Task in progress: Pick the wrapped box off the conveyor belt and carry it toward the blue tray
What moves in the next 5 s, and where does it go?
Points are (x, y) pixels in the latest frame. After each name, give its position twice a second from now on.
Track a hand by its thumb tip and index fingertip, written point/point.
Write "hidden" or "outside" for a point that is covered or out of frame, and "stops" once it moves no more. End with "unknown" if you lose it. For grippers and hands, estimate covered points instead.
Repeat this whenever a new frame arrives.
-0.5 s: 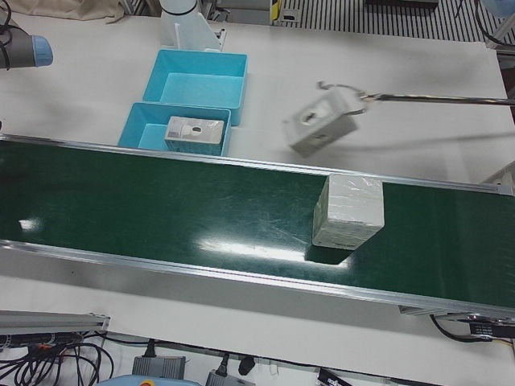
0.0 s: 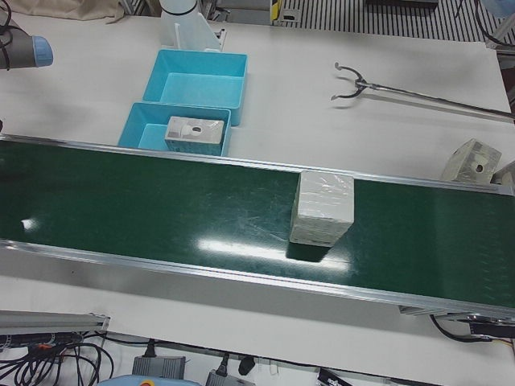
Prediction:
plastic-wrapped white box: (322, 208) (296, 205) (270, 203) (243, 200) (218, 197) (193, 194) (169, 191) (145, 188) (121, 185) (98, 182) (75, 180)
plastic-wrapped printed box: (509, 178) (509, 178) (509, 178) (509, 178) (509, 178) (509, 178) (509, 176) (508, 172) (507, 169) stops

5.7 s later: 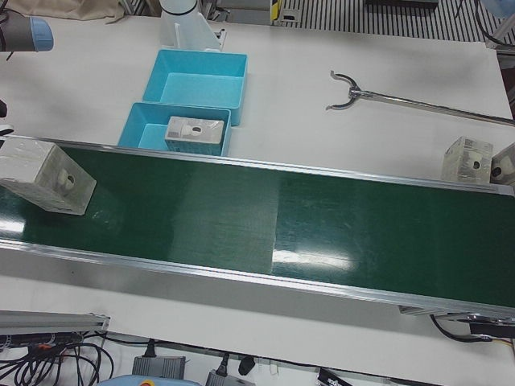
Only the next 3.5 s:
plastic-wrapped white box: (43, 176) (23, 175) (39, 158) (57, 140) (74, 123) (110, 125) (148, 129) (186, 133)
five-fingered robot hand: (3, 112)/(13, 130) (4, 112)/(14, 139) (24, 106)/(32, 136) (45, 99)/(52, 132) (65, 93)/(71, 128) (91, 85)/(97, 130) (118, 78)/(123, 132) (144, 70)/(149, 134)

